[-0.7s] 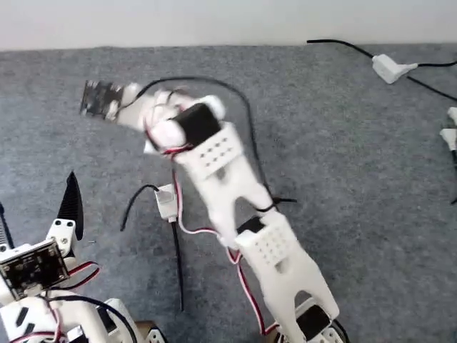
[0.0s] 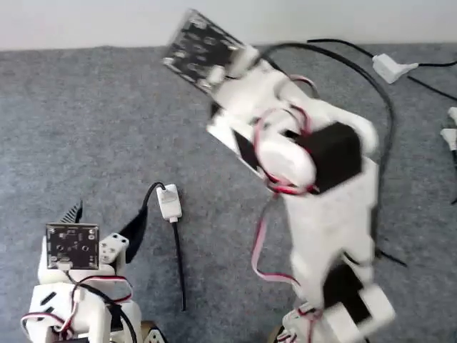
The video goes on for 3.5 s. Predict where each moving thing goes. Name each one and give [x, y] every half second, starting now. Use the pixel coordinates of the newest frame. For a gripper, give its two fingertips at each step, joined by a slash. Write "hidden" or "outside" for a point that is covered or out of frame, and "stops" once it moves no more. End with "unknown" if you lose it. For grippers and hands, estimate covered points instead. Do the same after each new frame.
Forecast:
left gripper: [81, 200]/[146, 206] [94, 222]/[155, 218] [106, 238]/[165, 233] [109, 244]/[169, 239] stops
right gripper: [216, 112]/[256, 77] [263, 202]/[298, 166] [306, 238]/[348, 201] [316, 247]/[353, 217] [315, 252]/[332, 237] [313, 252]/[325, 241] [295, 253]/[305, 243] [293, 251]/[302, 242]

